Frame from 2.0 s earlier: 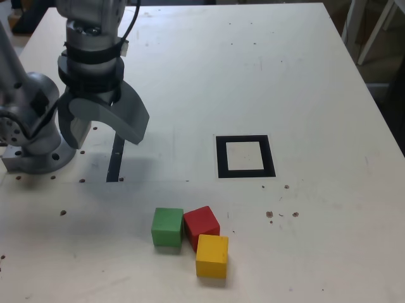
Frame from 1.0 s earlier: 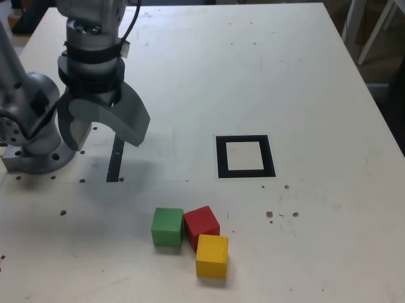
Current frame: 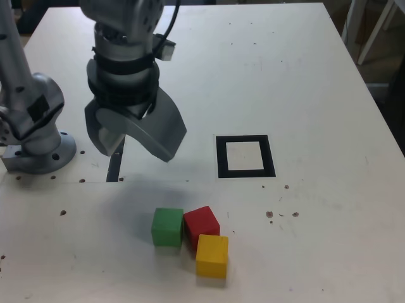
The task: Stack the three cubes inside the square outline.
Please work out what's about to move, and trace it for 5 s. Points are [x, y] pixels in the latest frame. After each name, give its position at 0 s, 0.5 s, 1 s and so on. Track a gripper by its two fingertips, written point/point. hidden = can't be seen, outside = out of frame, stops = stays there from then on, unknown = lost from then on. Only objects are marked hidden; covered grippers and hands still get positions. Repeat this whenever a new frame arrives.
red cube: [202, 228] [202, 228] [202, 228] [202, 228] [202, 228] [201, 230] [199, 232] [193, 230] [188, 220] [208, 187] [239, 150]
yellow cube: [212, 256] [212, 256] [212, 256] [212, 256] [212, 256] [208, 259] [200, 263] stops
green cube: [168, 227] [168, 227] [168, 227] [168, 227] [168, 227] [163, 230] [162, 232] [157, 235] [147, 244] stops
gripper: [173, 168]/[117, 146] [197, 186]/[144, 153] [224, 207]/[173, 169] [244, 226]/[195, 185] [251, 236]/[204, 197] [239, 248]/[195, 210] [228, 249]/[188, 214] [214, 233]/[193, 215] [214, 219]/[195, 203] [235, 185]/[214, 171] [258, 138]/[235, 133]

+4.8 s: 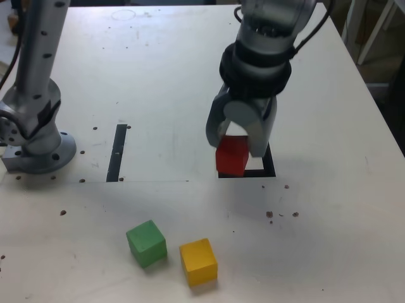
red cube: [232, 156] [250, 140] [244, 142] [244, 147] [244, 148] [244, 149] [244, 149] [244, 149] [244, 149] hidden hidden
yellow cube: [199, 262] [199, 262] [199, 262] [199, 262] [199, 262] [199, 262] [199, 262] [199, 262] [199, 262] [197, 261] [191, 254]
gripper: [251, 153]/[229, 144] [261, 136]/[239, 132] [253, 136]/[233, 134] [276, 143]/[230, 136] [277, 137]/[226, 130] [279, 139]/[221, 122] [257, 206]/[203, 166] [235, 264]/[194, 207] [230, 283]/[193, 228] [223, 282]/[194, 239] [210, 266]/[193, 243]

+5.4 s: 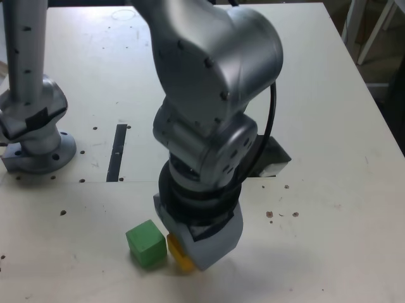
yellow cube: [187, 249] [215, 187] [237, 134] [237, 127] [239, 126] [243, 128] [247, 130] stops
gripper: [209, 257]/[193, 235] [251, 184]/[228, 170] [253, 134]/[229, 128] [247, 127]/[224, 123] [250, 128]/[228, 124] [254, 127]/[232, 123] [285, 131]/[234, 123] [286, 125]/[232, 116] [271, 115]/[210, 96] [208, 163]/[157, 123] [173, 222]/[132, 172]

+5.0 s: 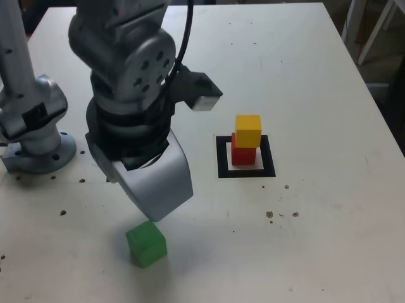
green cube: [147, 244] [147, 244] hidden hidden hidden hidden [228, 106] [238, 105] [248, 106] [252, 110] [253, 112]
gripper: [173, 222]/[132, 172] [162, 259]/[125, 207] [159, 271]/[127, 225] [145, 254]/[133, 237] [142, 247]/[131, 231] [174, 198]/[160, 184] [230, 130]/[212, 123] [246, 110]/[228, 106] [256, 116]/[238, 111] [295, 123]/[236, 108] [291, 104]/[230, 91]

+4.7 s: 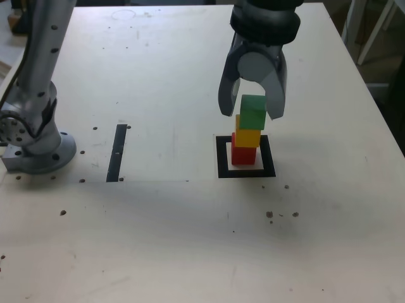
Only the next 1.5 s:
gripper: [294, 124]/[234, 108] [267, 85]/[206, 71] [184, 100]/[125, 84] [152, 141]/[98, 125]

